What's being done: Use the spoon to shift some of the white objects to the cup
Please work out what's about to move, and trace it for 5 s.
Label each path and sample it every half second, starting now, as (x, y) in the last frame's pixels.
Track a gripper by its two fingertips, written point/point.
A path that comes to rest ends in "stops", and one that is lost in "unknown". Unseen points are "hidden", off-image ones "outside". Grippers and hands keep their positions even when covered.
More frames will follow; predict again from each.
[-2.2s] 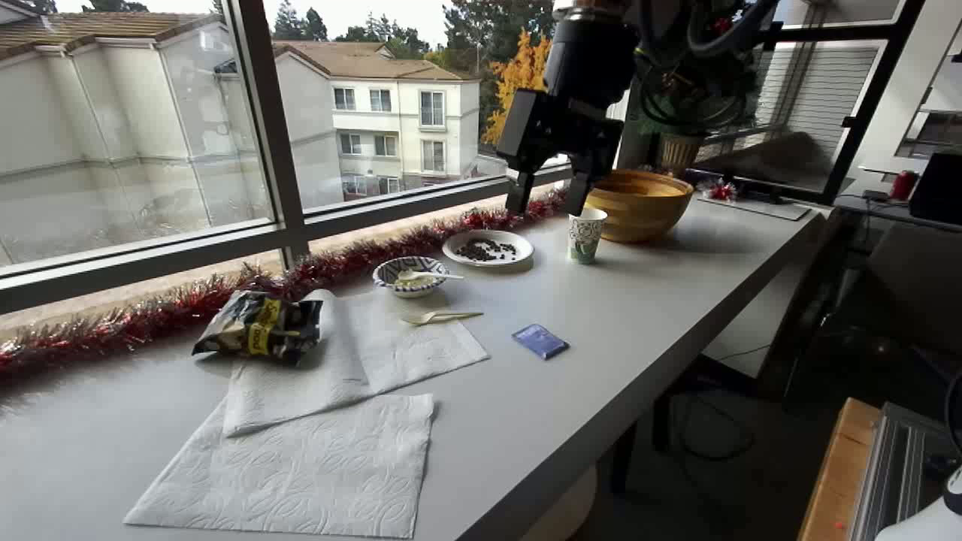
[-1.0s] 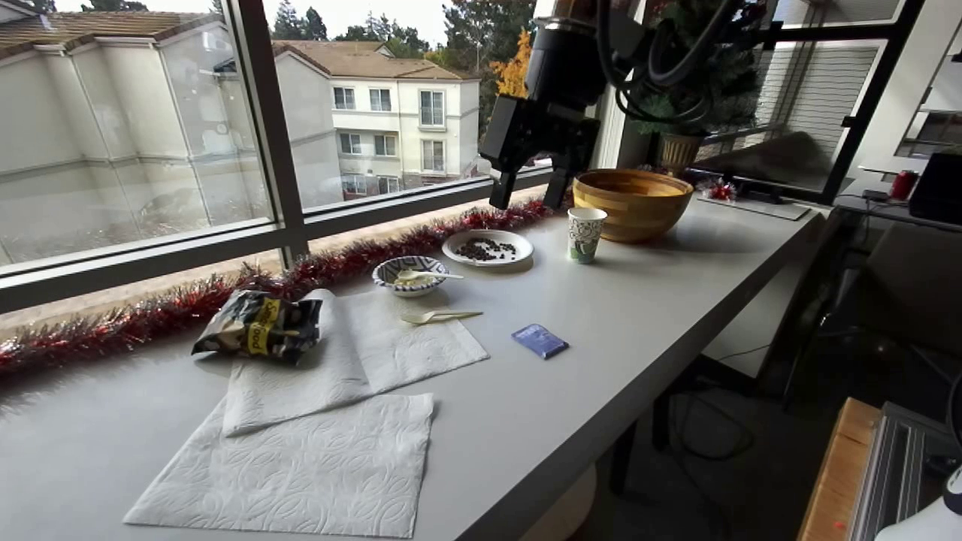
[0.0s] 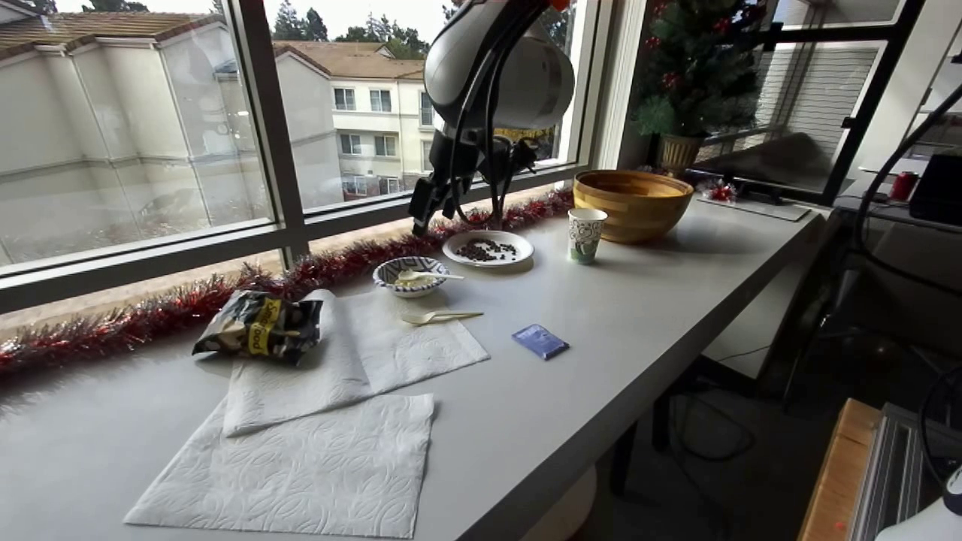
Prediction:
white plastic spoon: (425, 275) (425, 275) (425, 275) (425, 275) (425, 275) (425, 275) (425, 275) (425, 271) (423, 258) (428, 252) (434, 254)
gripper: (447, 217)/(420, 234) (437, 223)/(408, 237) (436, 229)/(410, 244) (436, 246)/(410, 261) (432, 258)/(406, 274) (429, 268)/(415, 278) (428, 271)/(417, 279) (426, 275)/(420, 279) (423, 266)/(419, 268) (431, 246)/(428, 249) (436, 252)/(434, 256)

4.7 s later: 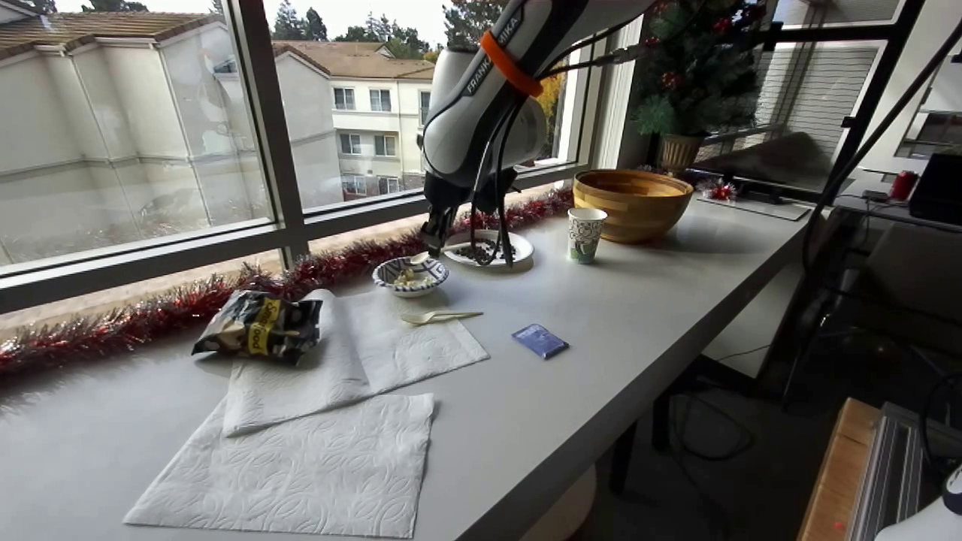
white plastic spoon: (433, 252) (434, 255) (438, 254) (437, 255) (436, 256) (439, 253) (444, 254) (443, 259) (436, 264) (420, 268) (413, 269)
gripper: (437, 251)/(435, 254) (438, 254)/(435, 257) (442, 254)/(440, 258) (446, 250)/(445, 253) (436, 257)/(436, 261) (438, 246)/(439, 250) (447, 247)/(448, 251) (446, 256)/(447, 260) (438, 260)/(439, 264) (424, 264)/(424, 268) (418, 266)/(418, 270)

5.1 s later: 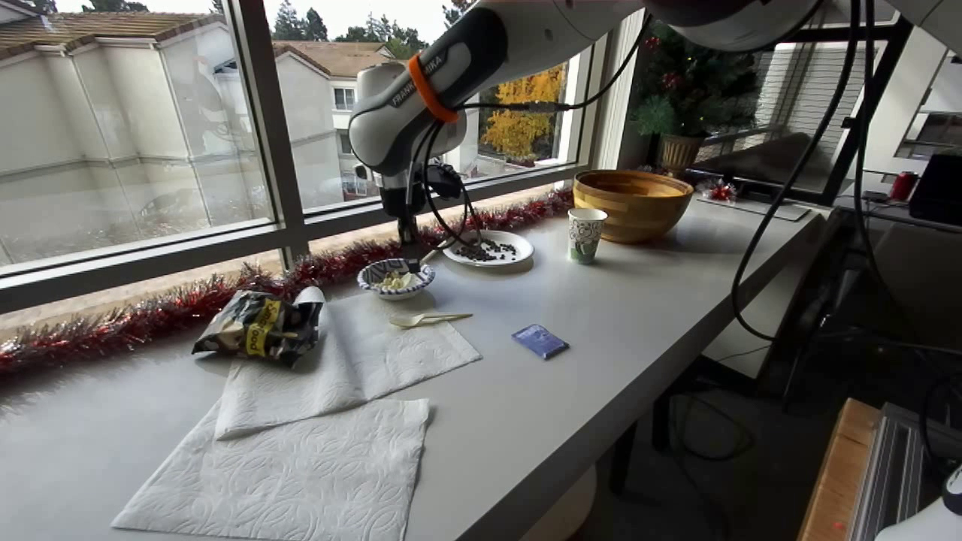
white plastic spoon: (412, 269) (407, 272) (404, 275) (403, 277) (402, 278) (400, 279) (401, 276) (401, 273) (409, 255) (420, 241) (444, 222)
white popcorn pieces: (392, 281) (388, 281) (385, 283) (383, 284) (381, 284) (379, 283) (380, 280) (382, 276) (389, 263) (398, 246) (420, 220)
gripper: (416, 267)/(417, 270) (408, 270)/(408, 273) (405, 274)/(405, 277) (403, 281)/(404, 283) (404, 282)/(405, 284) (400, 282)/(401, 284) (398, 277)/(399, 279) (403, 273)/(404, 275) (412, 260)/(414, 262) (422, 246)/(424, 248) (443, 224)/(445, 225)

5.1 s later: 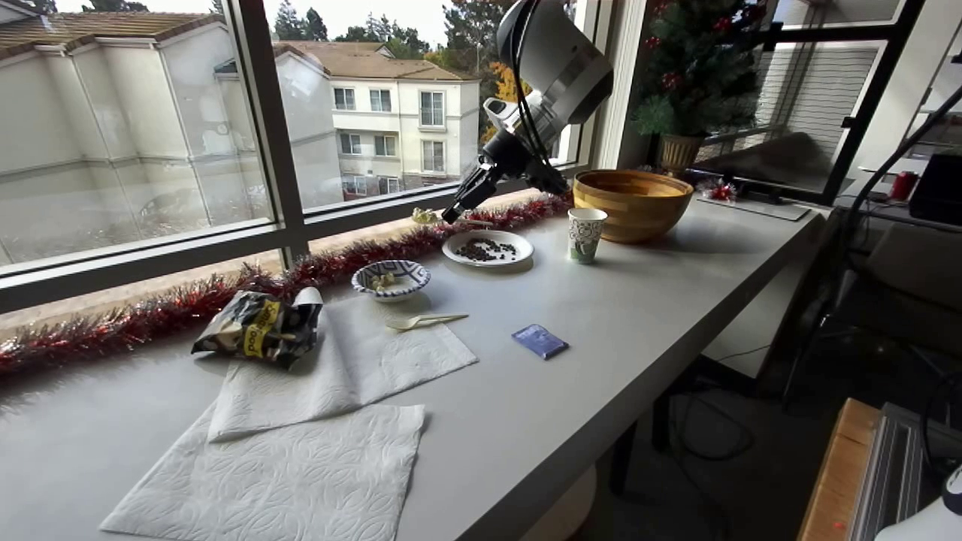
white plastic spoon: (448, 219) (477, 216) (500, 210) (525, 204) (547, 205) (563, 211) (574, 209) (586, 206) (595, 204) stops
white popcorn pieces: (424, 216) (455, 210) (482, 204) (511, 198) (538, 199) (554, 205) (564, 203) (575, 200) (584, 200) (587, 205) (586, 209)
gripper: (448, 222)/(449, 224) (476, 217)/(476, 218) (502, 212)/(500, 214) (526, 204)/(522, 205) (550, 203)/(545, 204) (567, 214)/(562, 214) (570, 215)/(564, 215) (586, 207)/(580, 208) (608, 203)/(602, 204) (615, 209)/(609, 211) (610, 199)/(605, 202)

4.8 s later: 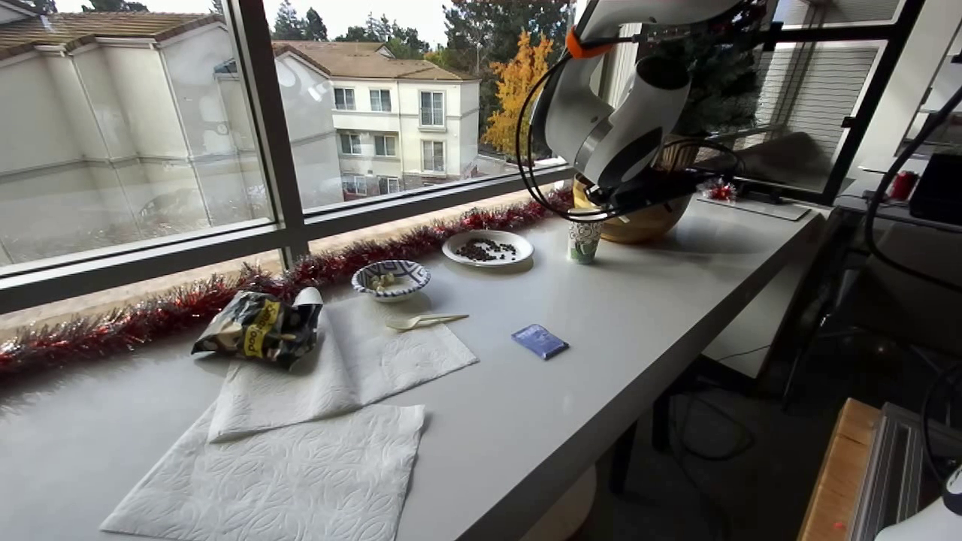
white plastic spoon: (597, 204) (592, 203) (591, 200) (590, 198) (579, 195) (547, 187) (509, 202) (487, 216) (454, 222) (430, 246) (422, 249)
white popcorn pieces: (586, 207) (585, 212) (584, 230) (583, 243) (583, 243) hidden hidden hidden hidden hidden hidden
gripper: (610, 204)/(604, 206) (614, 197)/(608, 199) (612, 193)/(607, 196) (612, 186)/(608, 191) (612, 182)/(608, 187) (561, 177)/(557, 181) (506, 200)/(502, 204) (493, 216)/(489, 220) (455, 218)/(452, 221) (432, 244)/(430, 248) (424, 248)/(423, 253)

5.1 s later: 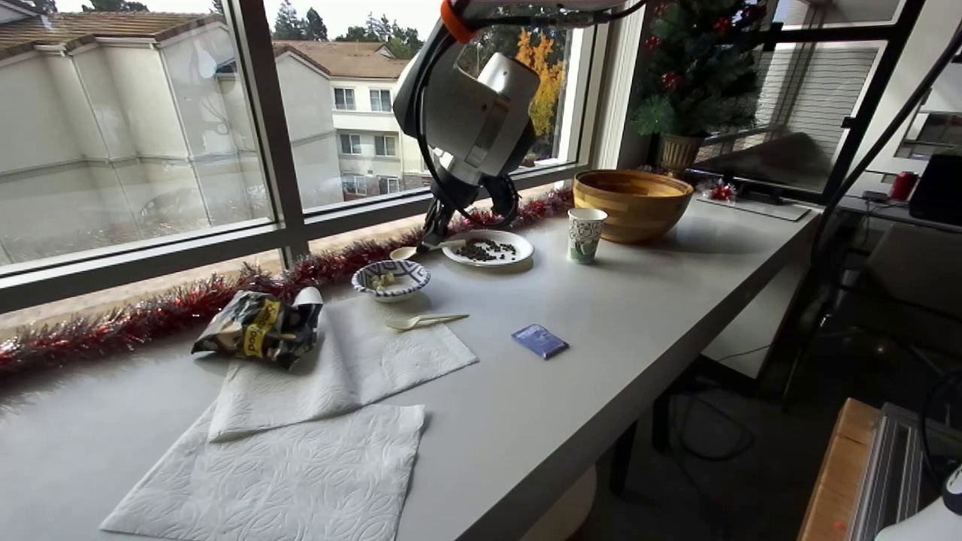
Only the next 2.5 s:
white plastic spoon: (421, 249) (414, 259) (407, 268) (409, 272) stops
gripper: (423, 248)/(422, 252) (409, 254)/(409, 258) (410, 266)/(410, 270) (397, 252)/(397, 265) (393, 200)/(375, 218) (489, 191)/(470, 208)

